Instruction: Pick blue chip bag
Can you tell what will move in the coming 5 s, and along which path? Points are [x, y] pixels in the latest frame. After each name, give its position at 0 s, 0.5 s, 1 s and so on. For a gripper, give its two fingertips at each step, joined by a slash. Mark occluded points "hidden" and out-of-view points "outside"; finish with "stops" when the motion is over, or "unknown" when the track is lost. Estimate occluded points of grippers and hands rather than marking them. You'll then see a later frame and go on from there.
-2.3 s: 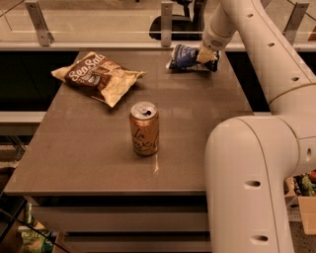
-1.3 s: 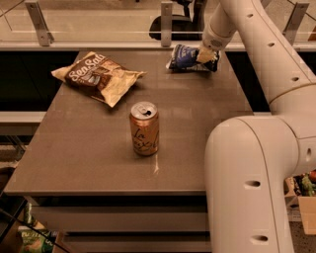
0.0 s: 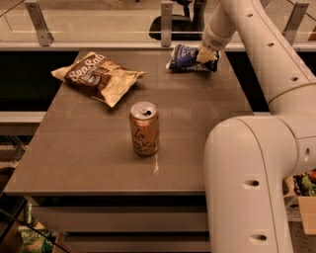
robot gripper: [198, 62]/[200, 57] [198, 62]/[200, 57] [198, 62]/[200, 57] [198, 62]/[200, 57] [198, 62]/[200, 57] [198, 64]/[200, 56] [197, 71]/[200, 53] [197, 81]/[203, 46] [197, 81]/[203, 45] [202, 76]/[208, 42] [202, 77]/[208, 42]

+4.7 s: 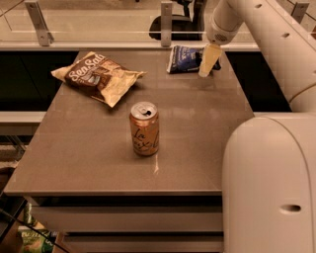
robot gripper: [203, 76]/[209, 41] [202, 78]/[207, 42] [200, 79]/[205, 43] [198, 80]/[204, 44] [196, 83]/[202, 47] [196, 80]/[202, 49] [196, 77]/[201, 51] [197, 72]/[201, 54] [198, 64]/[200, 58] stops

